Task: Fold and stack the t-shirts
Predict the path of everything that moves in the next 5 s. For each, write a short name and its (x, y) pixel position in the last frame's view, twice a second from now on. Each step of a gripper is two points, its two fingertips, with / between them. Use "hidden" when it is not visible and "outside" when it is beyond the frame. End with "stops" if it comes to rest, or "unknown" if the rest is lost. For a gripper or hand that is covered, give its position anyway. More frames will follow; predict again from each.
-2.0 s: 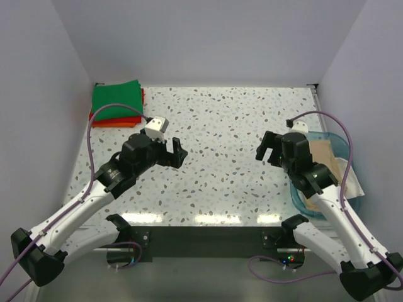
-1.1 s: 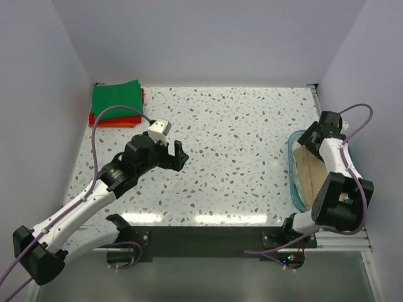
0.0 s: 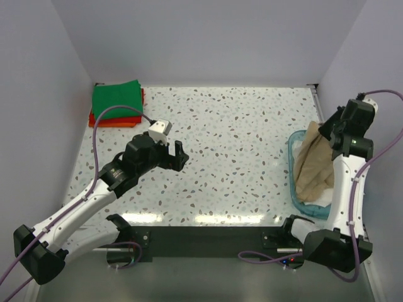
tan t-shirt: (317, 164) (254, 160) (202, 162) (188, 170) (188, 170) (188, 170) (188, 170) (187, 170) (188, 166) (184, 150) (172, 121)
robot's left gripper: (168, 150)/(188, 157) (167, 149)/(187, 156) (158, 153)/(179, 156) (156, 172)/(175, 169) (169, 172)/(184, 168) (173, 166)/(188, 162) (179, 160)/(190, 157) (183, 160)/(184, 160) (182, 149)/(182, 149) (155, 105)/(155, 105) (117, 67)/(117, 67)
robot's right gripper: (323, 126)/(324, 127) (284, 98)/(286, 99) (196, 167)/(214, 164) (204, 166)/(219, 165) (205, 171)/(219, 167) (220, 185)/(233, 181) (221, 185)/(229, 183) (222, 185)/(224, 184) (223, 173)/(223, 173) (214, 125)/(215, 125) (197, 95)/(197, 95)

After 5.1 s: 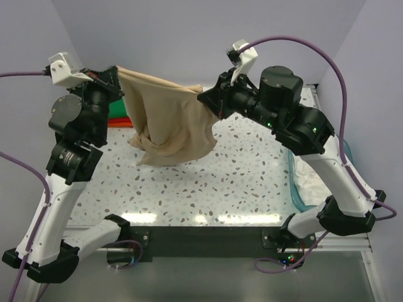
tan t-shirt: (171, 117) (164, 126) (184, 129) (219, 138) (265, 157) (255, 155) (258, 158) (259, 159) (258, 158) (238, 153) (212, 150)
robot's left gripper: (112, 65)/(112, 65) (95, 64)/(95, 64) (104, 68)/(104, 68) (67, 59)/(67, 59) (183, 112)/(185, 112) (228, 175)/(234, 178) (245, 184)/(252, 189) (249, 188)/(255, 193) (249, 188)/(249, 188) (193, 152)/(193, 152) (107, 123)/(107, 123)
robot's right gripper: (200, 94)/(201, 94) (218, 85)/(218, 85) (227, 74)/(228, 74) (265, 82)/(266, 82) (246, 93)/(246, 93) (260, 90)/(260, 90) (269, 97)/(270, 97) (270, 98)/(271, 98) (272, 99)/(272, 99) (296, 91)/(296, 91) (344, 108)/(344, 108)

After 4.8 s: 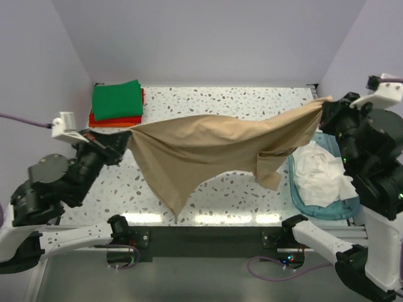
tan t-shirt: (214, 148) (207, 154) (195, 147) (196, 133) (199, 133) stops
robot's left gripper: (132, 131)/(132, 131) (92, 110)/(92, 110) (122, 63)/(122, 63) (141, 75)/(141, 75) (120, 81)/(132, 73) (118, 146)/(126, 136) (120, 167)/(128, 158) (119, 170)/(125, 162) (121, 162)/(123, 160) stops
robot's right gripper: (326, 101)/(327, 101) (341, 104)/(342, 104) (271, 85)/(271, 86) (255, 83)/(256, 84) (251, 88)/(265, 94) (259, 144)/(271, 151) (258, 152)/(269, 157) (256, 152)/(266, 158) (255, 156)/(264, 161) (254, 157)/(261, 160) (258, 160)/(258, 160)

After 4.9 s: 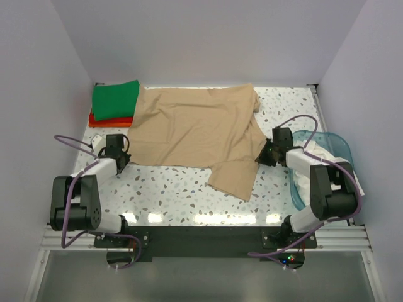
tan t-shirt: (200, 133) (203, 137) (204, 143) (205, 145) (206, 140) (207, 135) stops
robot's left gripper: (123, 161)/(123, 161) (120, 166)/(120, 166) (117, 173)/(117, 173) (117, 172)/(117, 172) (124, 152)/(124, 152) (128, 135)/(128, 135) (129, 136)/(129, 136) (132, 131)/(132, 131) (127, 137)/(135, 129) (130, 159)/(135, 152) (131, 159)/(137, 152)
robot's right gripper: (257, 160)/(257, 160) (267, 162)/(267, 162) (271, 171)/(271, 171) (272, 169)/(272, 169) (267, 154)/(267, 154) (265, 142)/(265, 142) (271, 141)/(271, 141) (268, 144)/(268, 144) (265, 139)/(273, 145) (268, 152)/(275, 158) (270, 153)/(278, 159)

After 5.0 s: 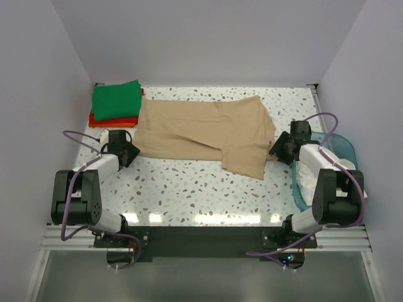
tan t-shirt: (207, 132) (207, 132) (206, 134) (205, 143) (204, 155) stops
robot's left gripper: (131, 159)/(137, 152) (133, 153)/(135, 151) (126, 150)/(126, 150) (116, 167)/(116, 167) (113, 181)/(119, 170) (123, 170)/(131, 160) (128, 163)/(136, 155) (129, 162)/(138, 154) stops
robot's right gripper: (270, 153)/(278, 159) (268, 153)/(276, 158) (274, 154)/(274, 154) (278, 162)/(278, 162) (273, 167)/(282, 172) (258, 181)/(268, 185) (259, 195)/(267, 198) (258, 201)/(265, 203) (260, 196)/(260, 196) (255, 185)/(262, 187) (259, 195)/(267, 199)

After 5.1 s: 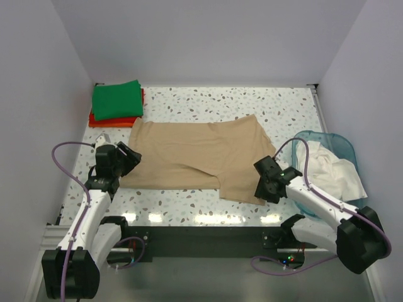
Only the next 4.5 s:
robot's left gripper: (131, 163)/(140, 155) (131, 163)/(140, 155) (131, 163)/(140, 156) (132, 167)/(141, 159) (132, 168)/(141, 159) (132, 172)/(141, 163) (132, 176)/(140, 167) (132, 174)/(140, 164) (135, 169)/(143, 160) (130, 175)/(137, 165)
robot's right gripper: (259, 197)/(267, 200) (258, 198)/(264, 201) (257, 186)/(258, 186) (249, 162)/(249, 162) (243, 147)/(243, 147) (242, 135)/(242, 135) (245, 132)/(245, 132) (247, 139)/(261, 146) (251, 165)/(264, 173) (255, 171)/(267, 181)

